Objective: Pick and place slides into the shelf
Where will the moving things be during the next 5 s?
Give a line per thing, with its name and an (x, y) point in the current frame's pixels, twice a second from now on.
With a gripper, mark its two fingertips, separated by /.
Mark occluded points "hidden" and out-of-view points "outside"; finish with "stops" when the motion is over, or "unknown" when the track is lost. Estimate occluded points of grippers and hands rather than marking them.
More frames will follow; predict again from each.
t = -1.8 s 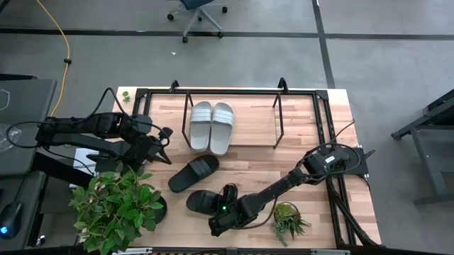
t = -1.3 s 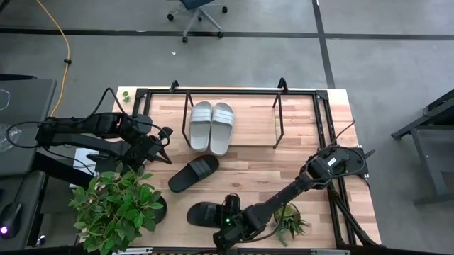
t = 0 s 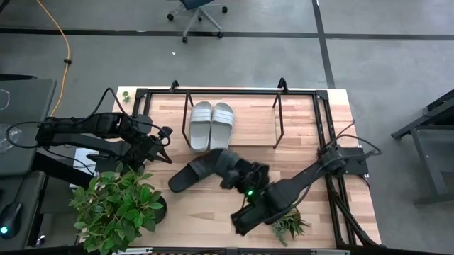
black slide sandal: (235, 170) (250, 125) (274, 92) (270, 100) (267, 107) (263, 113) (257, 112) (253, 113) (251, 113) (248, 114) (246, 117)
robot's right gripper: (230, 164)/(230, 164) (252, 123)/(252, 123) (274, 91)/(274, 91) (273, 94)/(273, 94) (271, 105)/(271, 105) (263, 108)/(263, 108) (258, 109)/(258, 109) (253, 110)/(253, 110) (253, 107)/(253, 107) (249, 110)/(249, 110) (248, 111)/(248, 111)

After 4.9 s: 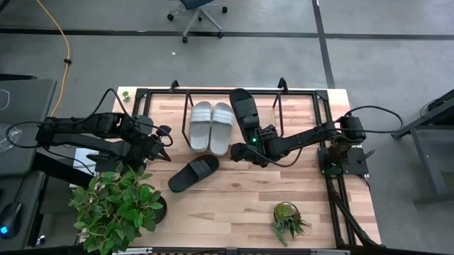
black slide sandal: (246, 116) (245, 118) (243, 118) (242, 121) (241, 124) (241, 128) (238, 127) (236, 125) (236, 125) (236, 128) (234, 133)
robot's left gripper: (170, 161)/(170, 161) (170, 161)/(170, 161) (170, 162)/(170, 162) (183, 157)/(183, 157) (201, 135)/(197, 145) (203, 119)/(200, 130) (206, 122)/(202, 132) (207, 123)/(205, 130) (207, 125)/(206, 126) stops
robot's right gripper: (248, 111)/(248, 111) (245, 114)/(245, 114) (242, 113)/(242, 113) (233, 121)/(233, 121) (235, 133)/(235, 133) (230, 135)/(230, 135) (225, 131)/(225, 131) (224, 131)/(224, 131) (224, 131)/(224, 131) (244, 132)/(250, 127) (258, 137)/(263, 132)

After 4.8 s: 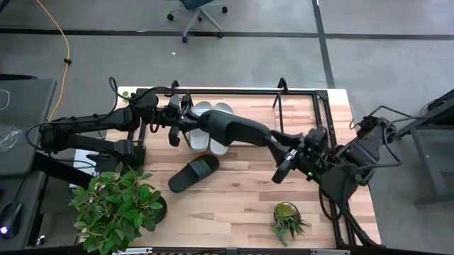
black slide sandal: (235, 129) (233, 139) (231, 144) (230, 146) stops
robot's left gripper: (207, 123)/(207, 124) (206, 129)/(206, 130) (205, 135)/(204, 136) stops
robot's right gripper: (264, 136)/(269, 131) (261, 133)/(266, 129) (255, 139)/(259, 134) (255, 151)/(259, 146) (262, 158)/(266, 153) (258, 158)/(266, 148) (252, 159)/(261, 148) (249, 156)/(256, 149) (250, 155)/(251, 154) (257, 151)/(258, 150) (258, 153)/(259, 152)

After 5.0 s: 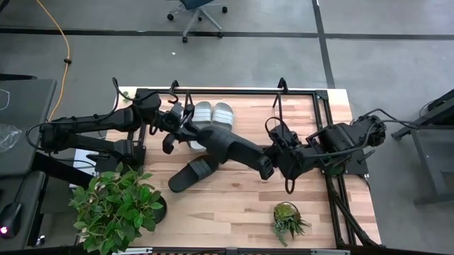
black slide sandal: (231, 147) (251, 145) (251, 146) (248, 151) (279, 98) (279, 116) (269, 130) (263, 136) (261, 138) (263, 137) (263, 134)
robot's right gripper: (258, 153)/(259, 152) (271, 155)/(273, 154) (272, 164)/(273, 164) (267, 169)/(268, 168) (298, 123)/(299, 123) (291, 139)/(291, 139) (276, 153)/(276, 153) (266, 159)/(266, 159) (263, 157)/(263, 158) (265, 156)/(265, 156) (266, 153)/(266, 153)

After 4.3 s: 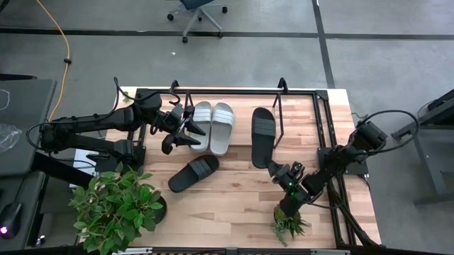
black slide sandal: (263, 137) (263, 135) (263, 133) (262, 131) (260, 130) (260, 129) stops
robot's right gripper: (265, 158)/(265, 158) (266, 154)/(266, 154) (264, 150)/(263, 151) (264, 148)/(264, 149) (263, 146)/(263, 147) (263, 145)/(263, 145) (266, 144)/(266, 145) (268, 144)/(268, 145) (266, 142)/(266, 143) (266, 141)/(266, 144) (265, 143)/(264, 146)

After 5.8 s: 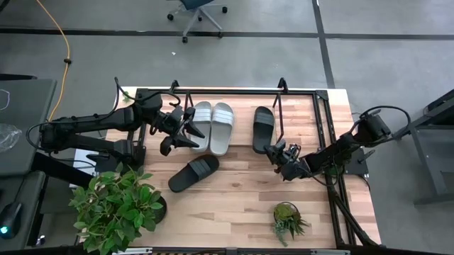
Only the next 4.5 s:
robot's left gripper: (204, 138)/(199, 146) (204, 138)/(199, 146) (204, 138)/(199, 146) (204, 138)/(199, 146) (204, 138)/(199, 146) (204, 138)/(199, 146) (204, 138)/(199, 146) (205, 135)/(201, 143) (198, 148)/(194, 156) (188, 167)/(187, 169)
robot's right gripper: (264, 146)/(264, 149) (269, 144)/(270, 147) (269, 145)/(271, 150) (268, 148)/(270, 153) (269, 150)/(272, 155) (272, 148)/(274, 153) (268, 163)/(271, 167) (268, 165)/(269, 165) (263, 173)/(265, 170) (262, 169)/(263, 166)

